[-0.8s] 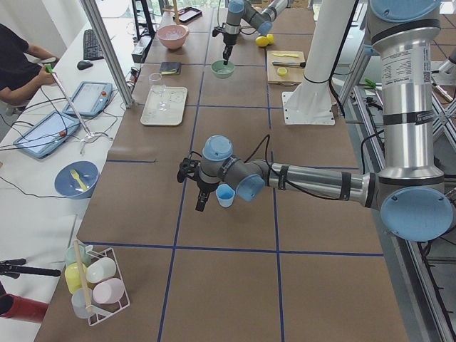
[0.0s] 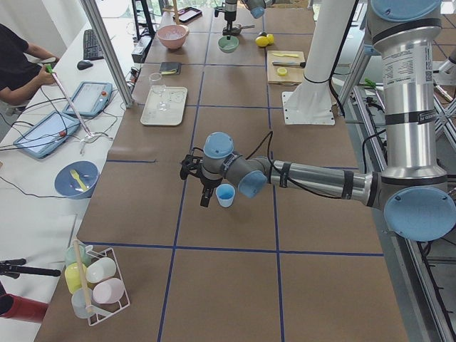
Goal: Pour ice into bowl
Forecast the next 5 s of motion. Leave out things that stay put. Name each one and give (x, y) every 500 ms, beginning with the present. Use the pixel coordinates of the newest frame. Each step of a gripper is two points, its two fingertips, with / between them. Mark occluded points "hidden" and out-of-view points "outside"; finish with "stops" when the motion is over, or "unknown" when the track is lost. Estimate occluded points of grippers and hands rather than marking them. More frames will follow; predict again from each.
robot's left gripper: (205, 204)/(211, 184) (205, 202)/(211, 182) (205, 202)/(211, 182) (205, 202)/(212, 182) (213, 212)/(221, 192) (209, 234)/(218, 212) (207, 237)/(214, 214) (211, 239)/(217, 215) (210, 236)/(216, 213) (205, 231)/(212, 208) (203, 231)/(210, 208)
robot's right gripper: (229, 43)/(229, 43) (230, 44)/(230, 44) (230, 46)/(230, 45) (226, 37)/(227, 34) (225, 26)/(226, 22) (229, 17)/(229, 12) (228, 11)/(227, 6) (227, 10)/(226, 5) stops

